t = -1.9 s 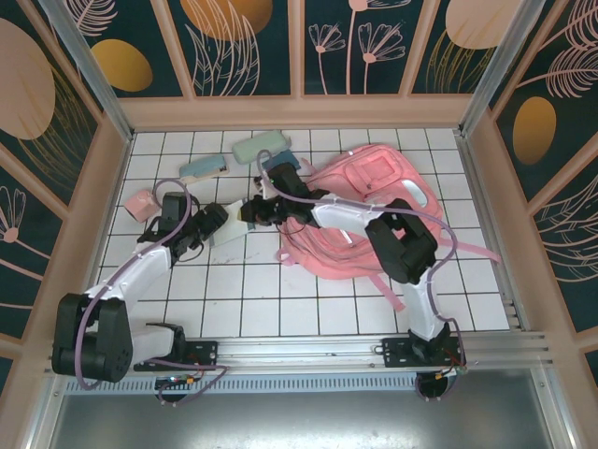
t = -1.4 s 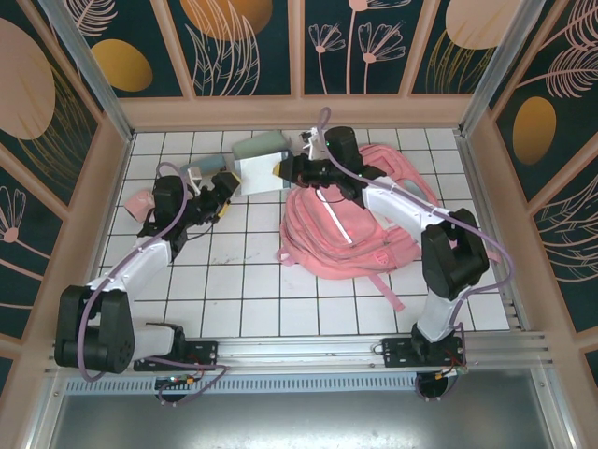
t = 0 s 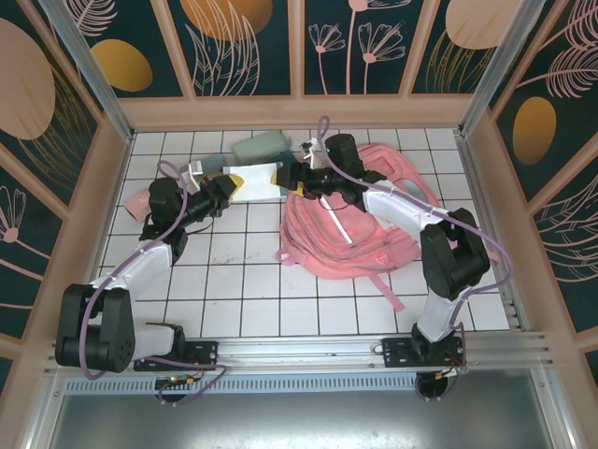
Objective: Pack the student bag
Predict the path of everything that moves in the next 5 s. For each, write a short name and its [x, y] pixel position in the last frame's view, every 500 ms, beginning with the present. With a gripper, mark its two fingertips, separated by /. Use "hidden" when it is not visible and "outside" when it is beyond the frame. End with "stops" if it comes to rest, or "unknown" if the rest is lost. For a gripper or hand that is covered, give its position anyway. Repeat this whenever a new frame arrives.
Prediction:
white notebook: [254, 182] [253, 185] [253, 187] [251, 189] [256, 198] [297, 199] hidden hidden hidden hidden hidden
pink backpack: [360, 215] [360, 214] [360, 214] [361, 212] [350, 202] [348, 198] [344, 194] [344, 194] [348, 206] [361, 217] [364, 219]
robot's left gripper: [240, 183]/[240, 181] [238, 187]/[238, 185] [237, 189]/[238, 187] [236, 190]/[237, 188] [236, 200]/[237, 198] [283, 201]/[284, 199] [344, 194]/[345, 192] [334, 204]/[353, 189] [271, 204]/[291, 188] [238, 190]/[260, 172] [251, 166]/[269, 154]
robot's right gripper: [273, 180]/[285, 186] [317, 192]/[339, 194] [312, 224]/[331, 219] [322, 216]/[322, 216] [340, 162]/[340, 162] [342, 152]/[342, 152] [340, 147]/[340, 147] [350, 146]/[351, 147] [351, 167]/[351, 167] [330, 217]/[331, 217] [319, 208]/[347, 210]

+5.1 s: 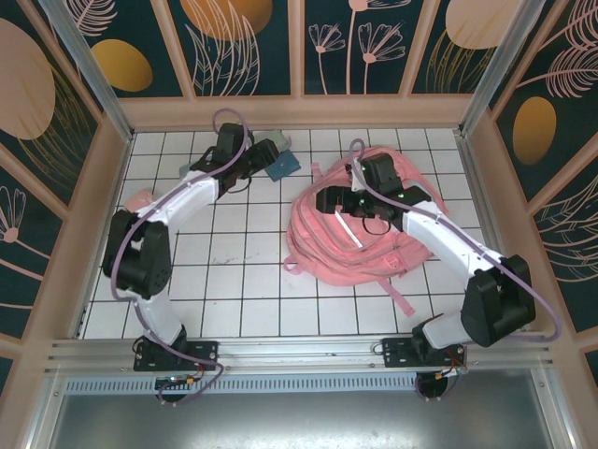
green pencil case: [261, 147] [261, 147] [260, 152] [244, 195] [234, 231] [235, 233] [237, 235] [235, 234] [235, 235] [235, 232] [247, 223]
robot's left gripper: [253, 161]/[271, 151] [244, 132]/[264, 120] [247, 143]/[264, 131] [232, 192]/[247, 176] [212, 219]/[235, 204] [211, 225]/[241, 221] [223, 233]/[252, 234] [222, 235]/[248, 236] [219, 238]/[248, 240] [222, 239]/[243, 241] [231, 226]/[250, 224]
robot's right gripper: [319, 203]/[347, 205] [314, 195]/[341, 198] [314, 193]/[342, 198] [302, 200]/[330, 204] [294, 204]/[320, 207] [292, 205]/[319, 208] [296, 212]/[323, 214] [296, 211]/[323, 213] [303, 218]/[330, 215] [319, 227]/[324, 225] [319, 197]/[320, 197]

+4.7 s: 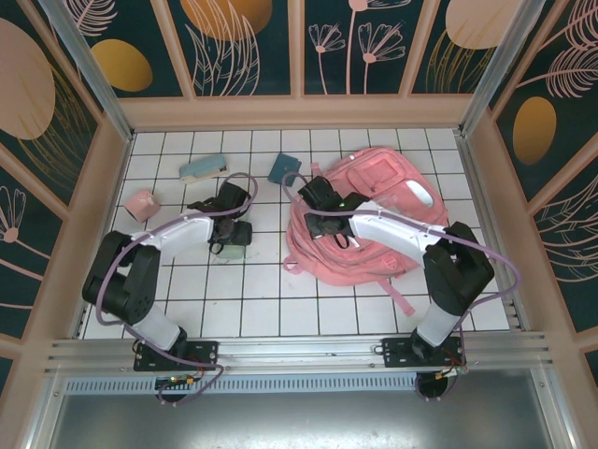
pink backpack: [364, 219] [348, 211] [342, 208] [342, 209] [342, 211] [343, 212] [362, 218] [373, 222] stops
green pencil case: [235, 231] [255, 218] [296, 209] [313, 220] [318, 225] [321, 228] hidden hidden hidden hidden hidden
robot's left gripper: [223, 236]/[243, 237] [241, 226]/[258, 221] [304, 214]/[320, 209] [313, 231]/[330, 226] [307, 230]/[335, 221] [272, 211]/[301, 199] [231, 192]/[262, 178] [202, 166]/[231, 152] [173, 151]/[195, 133] [184, 161]/[203, 144] [192, 193]/[208, 172]
robot's right gripper: [321, 222]/[322, 221] [328, 170]/[329, 170] [334, 162]/[335, 162] [337, 164]/[338, 164] [340, 166]/[341, 166] [342, 173]/[343, 173] [340, 208]/[341, 208] [317, 208]/[344, 211] [301, 199]/[329, 201] stops

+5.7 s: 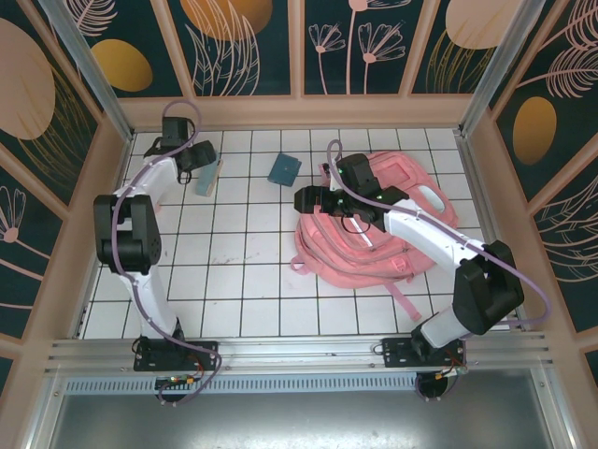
pink backpack: [373, 222] [373, 222] [373, 222] [373, 222] [371, 221] [360, 215] [353, 211] [353, 212] [354, 213] [353, 216] [349, 218]
blue and cream stapler: [209, 174] [209, 173] [208, 173] [212, 176] [220, 184] [250, 205] [283, 215] [304, 216] [306, 228] [310, 233] [306, 235]
robot's left gripper: [185, 161]/[206, 154] [195, 163]/[213, 160] [203, 170]/[215, 168] [207, 175]/[216, 173] [210, 180]/[218, 176] [226, 212]/[232, 206] [287, 209]/[292, 204] [299, 212]/[305, 207] [299, 228]/[305, 224] [300, 237]/[316, 225] [277, 207]/[305, 196]
robot's right gripper: [297, 202]/[325, 204] [299, 203]/[327, 204] [300, 203]/[328, 204] [312, 209]/[337, 205] [330, 221]/[337, 219] [331, 189]/[332, 189] [347, 166]/[348, 166] [348, 169]/[349, 169] [348, 170]/[348, 170] [348, 172]/[349, 172] [343, 176]/[344, 176]

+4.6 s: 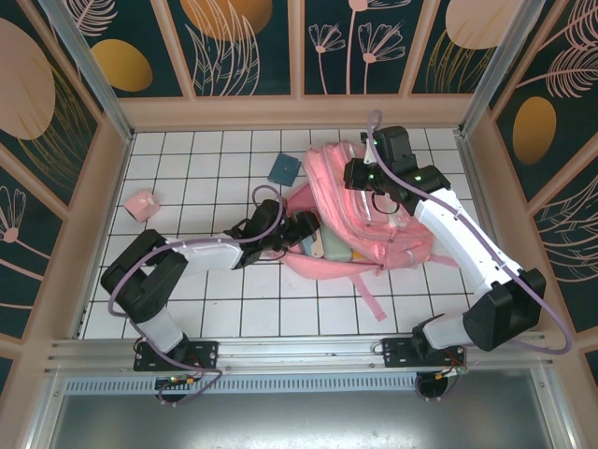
dark blue wallet: [284, 169] [284, 169] [284, 169] [284, 169] [284, 170] [283, 173] [282, 176] [290, 184] [318, 198] [326, 188] [330, 194]
robot's left gripper: [297, 236]/[316, 223] [269, 199]/[298, 189] [235, 169]/[267, 160] [259, 170]/[276, 167] [266, 168]/[281, 166] [275, 171]/[276, 171] [266, 168]/[266, 168] [278, 185]/[278, 185] [308, 199]/[308, 199] [315, 188]/[315, 188] [315, 199]/[325, 191]
robot's right gripper: [348, 172]/[349, 172] [342, 177]/[343, 177] [336, 185]/[337, 185] [337, 185]/[338, 186] [340, 185]/[340, 185] [346, 179]/[346, 179] [358, 172]/[359, 173] stops

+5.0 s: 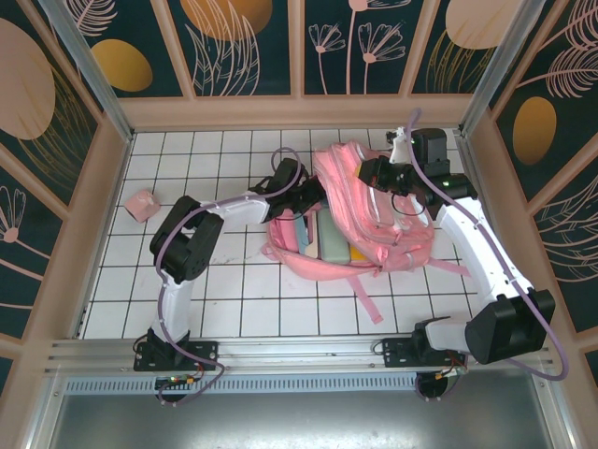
pink pencil sharpener: [142, 206] [142, 206] [142, 206] [142, 206] [142, 206] [142, 206] [161, 205] [172, 205] stops
robot's left gripper: [315, 199]/[325, 191] [311, 200]/[315, 196] [293, 188]/[314, 176] [198, 183]/[226, 164] [127, 203]/[149, 178] [115, 204]/[133, 178] [149, 217]/[159, 189] [148, 214]/[161, 187] [152, 209]/[172, 191] [161, 215]/[182, 201] [166, 214]/[179, 206]
robot's right gripper: [358, 171]/[359, 172] [357, 172]/[358, 172] [355, 173]/[356, 173] [343, 180]/[343, 180] [338, 183]/[339, 183] stops

